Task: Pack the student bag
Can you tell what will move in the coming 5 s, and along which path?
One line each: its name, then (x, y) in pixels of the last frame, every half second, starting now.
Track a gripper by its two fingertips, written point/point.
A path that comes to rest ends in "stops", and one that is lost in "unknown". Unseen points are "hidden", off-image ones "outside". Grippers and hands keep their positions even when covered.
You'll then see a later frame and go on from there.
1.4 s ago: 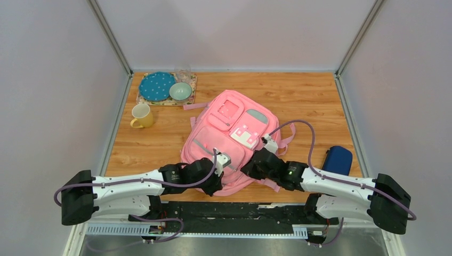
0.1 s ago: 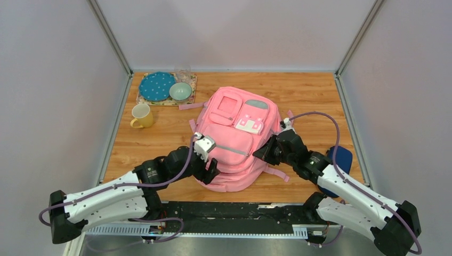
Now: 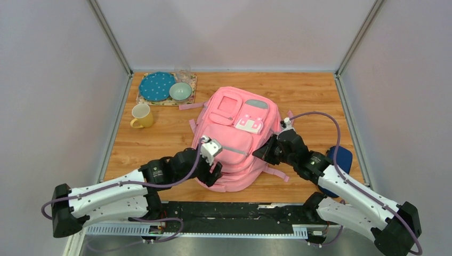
dark blue pencil case: (335, 171) (335, 171) (335, 171) (335, 171) (335, 171) (335, 171) (335, 169) (332, 164) (329, 159) (313, 152) (294, 146)
robot's left gripper: (211, 162)/(222, 174) (219, 158)/(227, 175) (216, 153)/(225, 169) (214, 153)/(224, 169) (215, 154)/(223, 167) (221, 156)/(221, 156) (226, 158)/(226, 158) (231, 159)/(231, 159) stops
robot's right gripper: (253, 153)/(254, 153) (251, 149)/(252, 149) (251, 148)/(251, 148) (252, 149)/(252, 149) (252, 149)/(252, 149) (254, 145)/(261, 148) (315, 142)/(329, 160) (342, 159)/(351, 179) (334, 154)/(345, 172) (320, 142)/(330, 158) (292, 138)/(303, 149)

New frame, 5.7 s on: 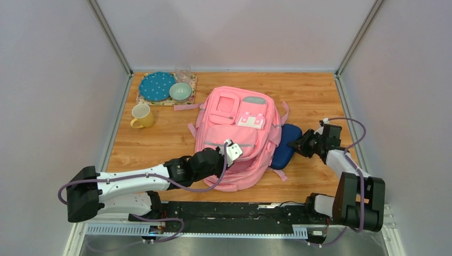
dark blue pencil case: (285, 146) (293, 146) (282, 161) (267, 165) (258, 164) hidden hidden hidden hidden hidden hidden
robot's left gripper: (232, 161)/(232, 161) (232, 159)/(232, 159) (237, 154)/(237, 154) (249, 153)/(249, 153) (250, 153)/(250, 153) (250, 153)/(250, 153) (249, 154)/(251, 156) (224, 149)/(236, 162) (199, 155)/(212, 159) (205, 156)/(217, 159) (216, 158)/(219, 159)
robot's right gripper: (289, 144)/(290, 146) (300, 144)/(303, 147) (288, 161)/(290, 163) (277, 161)/(279, 163) (262, 148)/(265, 151) (255, 135)/(257, 138) (269, 140)/(279, 150) (286, 149)/(295, 158) (264, 159)/(273, 164) (232, 169)/(245, 174) (222, 168)/(231, 175)

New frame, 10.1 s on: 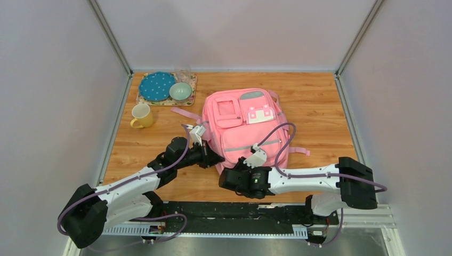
pink backpack: (246, 140) (246, 140) (246, 140) (246, 140) (239, 138) (234, 137) (234, 137) (234, 137) (232, 140) (230, 143) (229, 146)
robot's left gripper: (224, 159)/(224, 159) (224, 159)/(224, 159) (224, 159)/(224, 159) (224, 159)/(224, 159) (218, 156)/(218, 156) (206, 164)/(214, 166) (208, 170)/(215, 168) (213, 171)/(221, 169) (212, 170)/(212, 170) (205, 174)/(205, 174) (192, 175)/(205, 178)
robot's right gripper: (231, 170)/(233, 171) (230, 169)/(237, 172) (233, 171)/(233, 172) (243, 174)/(243, 174) (261, 166)/(262, 166) stops

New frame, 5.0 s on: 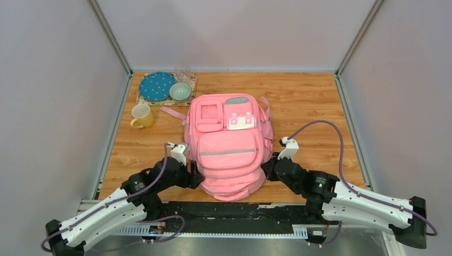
robot's left gripper: (191, 174)/(204, 178) (195, 153)/(209, 160) (206, 180)/(220, 180) (211, 186)/(223, 181) (202, 185)/(215, 179) (205, 194)/(218, 187) (212, 184)/(212, 184) (199, 179)/(199, 179) (189, 169)/(190, 169) (186, 174)/(196, 167) (184, 181)/(194, 172)
robot's right gripper: (263, 165)/(263, 165) (262, 165)/(263, 165) (265, 163)/(265, 163) (266, 163)/(266, 163) (266, 163)/(266, 163) (266, 163)/(266, 163) (264, 165)/(264, 165) (255, 171)/(255, 171) (246, 174)/(246, 174) stops

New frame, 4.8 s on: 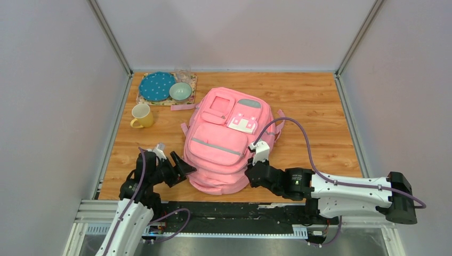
pink backpack: (229, 141) (229, 140) (229, 140) (229, 139) (231, 138) (233, 137) (234, 137) (236, 139) (244, 139) stops
robot's left gripper: (186, 177)/(195, 169) (184, 183)/(194, 174) (191, 187)/(202, 181) (199, 179)/(199, 179) (196, 176)/(196, 176) (198, 175)/(198, 175) (200, 178)/(200, 178) (207, 181)/(207, 181) (217, 184)/(230, 189) (191, 162)/(207, 167) (204, 152)/(217, 155)
robot's right gripper: (246, 171)/(247, 171) (246, 171)/(246, 171) (245, 171)/(246, 171) (247, 169)/(248, 169) (259, 154)/(259, 154) (266, 146)/(266, 146) (280, 140)/(292, 145) (281, 144)/(294, 151) (284, 151)/(299, 159) (283, 155)/(298, 163) (271, 160)/(283, 168)

